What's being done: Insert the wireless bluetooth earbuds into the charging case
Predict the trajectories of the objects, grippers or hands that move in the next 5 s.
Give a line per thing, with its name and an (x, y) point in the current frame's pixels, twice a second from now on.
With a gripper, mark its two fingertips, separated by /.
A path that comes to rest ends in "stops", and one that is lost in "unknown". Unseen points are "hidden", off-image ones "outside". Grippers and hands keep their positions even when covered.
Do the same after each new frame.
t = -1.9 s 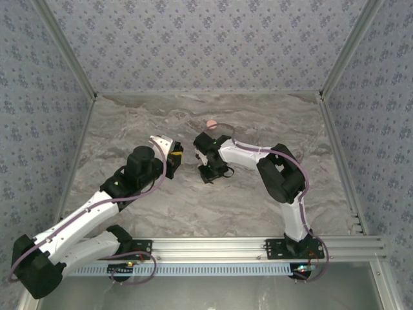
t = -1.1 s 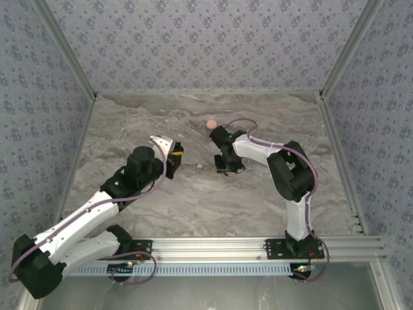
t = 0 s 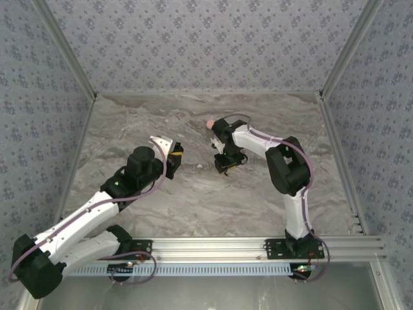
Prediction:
robot's right gripper: (222, 171)/(230, 168) (223, 172)/(229, 169) (222, 172)/(228, 169) (222, 172)/(228, 170) (222, 173)/(227, 170) (223, 172)/(227, 170) (230, 169)/(234, 169) stops

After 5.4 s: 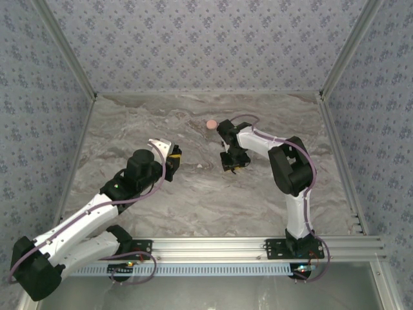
black round charging case: (176, 151) (176, 151) (176, 151) (176, 151) (176, 151) (176, 151) (178, 151) (186, 153) (196, 154) (202, 150) (205, 146)
black wireless earbud: (234, 171) (234, 171) (234, 171) (234, 171) (234, 171) (234, 171) (238, 172) (235, 168) (225, 156) (215, 145) (208, 143)
robot's left gripper: (174, 155)/(178, 156) (174, 155)/(178, 156) (174, 155)/(178, 156) (174, 155)/(178, 156) (174, 155)/(178, 156) (174, 155)/(178, 156) (174, 155)/(178, 156) (185, 157)/(188, 158) (198, 160)/(201, 161) (202, 155)/(205, 155) (206, 150)/(209, 151)
robot's right gripper: (229, 170)/(235, 168) (227, 168)/(235, 165) (227, 171)/(234, 167) (228, 171)/(234, 168) (228, 171)/(235, 168) (230, 171)/(235, 168) (235, 169)/(238, 168) (234, 165)/(238, 165) (224, 151)/(228, 152) (214, 140)/(217, 140) (206, 136)/(209, 136)

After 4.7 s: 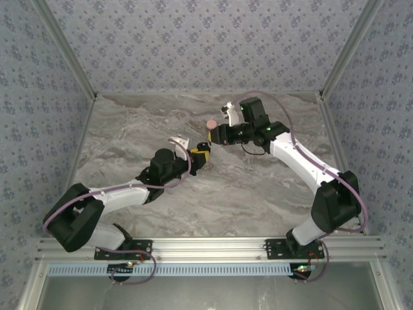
black wireless earbud: (210, 143) (207, 143) (206, 143) (206, 143) (205, 143) (204, 144) (204, 144) (203, 145) (203, 146) (203, 147) hidden
robot's right gripper: (209, 137)/(212, 137) (205, 137)/(208, 137) (205, 136)/(208, 136) (204, 136)/(207, 135) (204, 137)/(207, 136) (204, 140)/(207, 139) (204, 142)/(208, 140) (203, 143)/(209, 140) (204, 143)/(210, 139) (204, 146)/(209, 142) (200, 150)/(204, 146)

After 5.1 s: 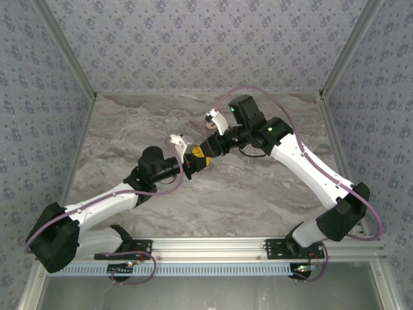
black round charging case: (206, 149) (207, 149) (210, 148) (212, 148) (212, 149) (211, 146) (209, 137) (208, 142) (210, 147) (211, 149) (210, 150)
robot's left gripper: (208, 152)/(210, 154) (208, 153)/(210, 155) (211, 151)/(213, 154) (212, 152)/(214, 155) (212, 151)/(214, 154) (211, 149)/(213, 152) (208, 139)/(211, 140) (205, 146)/(208, 146) (211, 149)/(214, 148) (210, 151)/(213, 151) (210, 152)/(214, 151)
robot's right gripper: (199, 150)/(204, 146) (207, 141)/(213, 137) (223, 136)/(224, 136) (217, 141)/(217, 141) (214, 144)/(214, 143) (217, 141)/(218, 141) (236, 138)/(238, 138) (243, 143)/(245, 142) (243, 145)/(246, 144) stops

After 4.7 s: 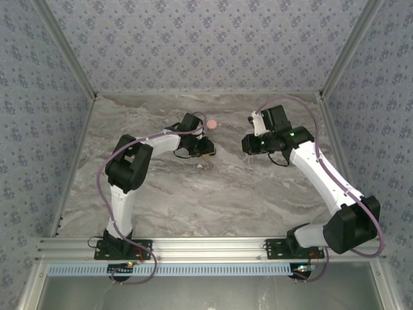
robot's left gripper: (210, 153)/(213, 152) (207, 153)/(214, 151) (193, 145)/(206, 143) (157, 139)/(174, 138) (127, 145)/(150, 143) (116, 155)/(140, 154) (116, 155)/(139, 154) (118, 152)/(141, 151) (119, 149)/(141, 148) stops
robot's right gripper: (243, 146)/(246, 146) (243, 147)/(247, 147) (248, 146)/(254, 146) (265, 146)/(275, 145) (277, 149)/(294, 150) (284, 154)/(302, 157) (283, 155)/(301, 157) (281, 152)/(298, 154) (279, 151)/(296, 152) (272, 149)/(293, 150) (272, 149)/(294, 149)

